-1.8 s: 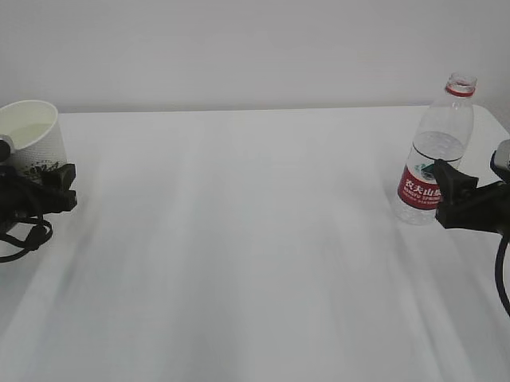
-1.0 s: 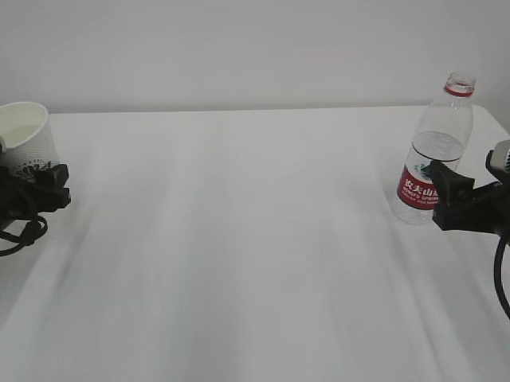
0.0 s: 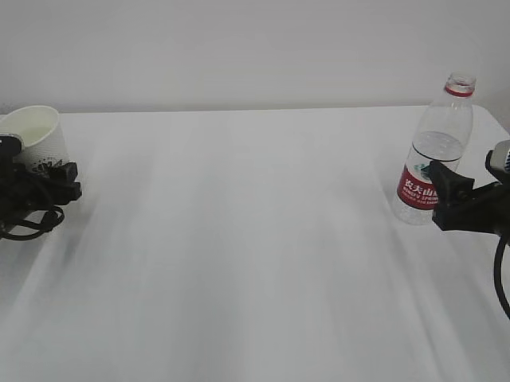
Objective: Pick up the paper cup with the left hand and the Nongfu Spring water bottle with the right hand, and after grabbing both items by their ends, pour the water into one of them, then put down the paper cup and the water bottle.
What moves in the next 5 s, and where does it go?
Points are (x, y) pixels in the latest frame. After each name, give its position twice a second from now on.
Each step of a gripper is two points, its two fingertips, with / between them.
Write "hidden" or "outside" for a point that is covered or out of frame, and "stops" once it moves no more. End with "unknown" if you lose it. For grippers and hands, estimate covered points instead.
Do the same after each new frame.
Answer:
white paper cup with green logo: (38, 150) (41, 157) (44, 162) (47, 166) stops
robot's left gripper: (39, 167)/(71, 167) (41, 171)/(73, 170) (43, 175)/(82, 173) (42, 172)/(84, 171) (40, 177)/(83, 176) (34, 193)/(78, 191) (19, 205)/(65, 203) (1, 176)/(49, 174) outside/(31, 145) outside outside
robot's right gripper: (435, 171)/(485, 161) (435, 171)/(485, 161) (433, 172)/(483, 161) (433, 172)/(483, 161) (433, 172)/(483, 161) (433, 172)/(483, 161) (433, 172)/(483, 161) (438, 166)/(490, 155) (459, 149)/outside (482, 131)/outside outside

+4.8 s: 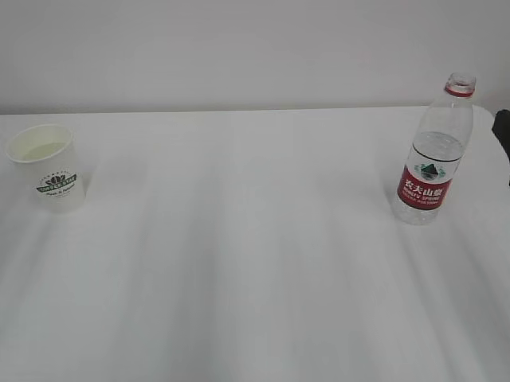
robot's right gripper: (498, 125)/outside outside outside outside outside outside outside stops

